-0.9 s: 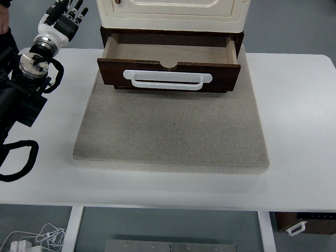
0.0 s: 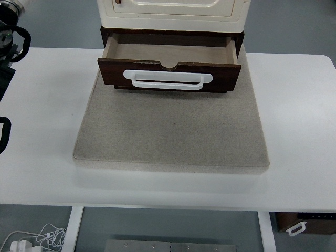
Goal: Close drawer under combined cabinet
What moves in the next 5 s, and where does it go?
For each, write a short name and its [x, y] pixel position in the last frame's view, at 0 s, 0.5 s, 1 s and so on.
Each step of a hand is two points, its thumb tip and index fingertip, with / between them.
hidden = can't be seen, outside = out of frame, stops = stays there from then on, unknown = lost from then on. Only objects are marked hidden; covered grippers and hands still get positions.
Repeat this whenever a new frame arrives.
dark wooden drawer with white handle: [170, 67] [170, 67] [170, 67] [170, 67] [170, 67] [170, 67] [170, 67] [170, 63] [170, 60] [171, 57] [171, 55]
black and white robot hand: outside outside outside [277, 47]/[297, 0] [247, 102]/[275, 59] [202, 159]/[235, 124] [176, 148]/[203, 118] [169, 135]/[194, 107] [162, 123]/[184, 96] [157, 112]/[177, 87] [154, 104]/[170, 79]

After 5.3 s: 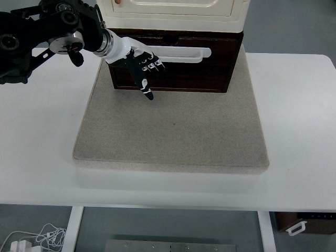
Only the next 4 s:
black and white robot hand: [152, 99]/[166, 74] [160, 93]/[179, 65] [187, 84]/[217, 49] outside outside outside outside outside [43, 0]/[50, 0]

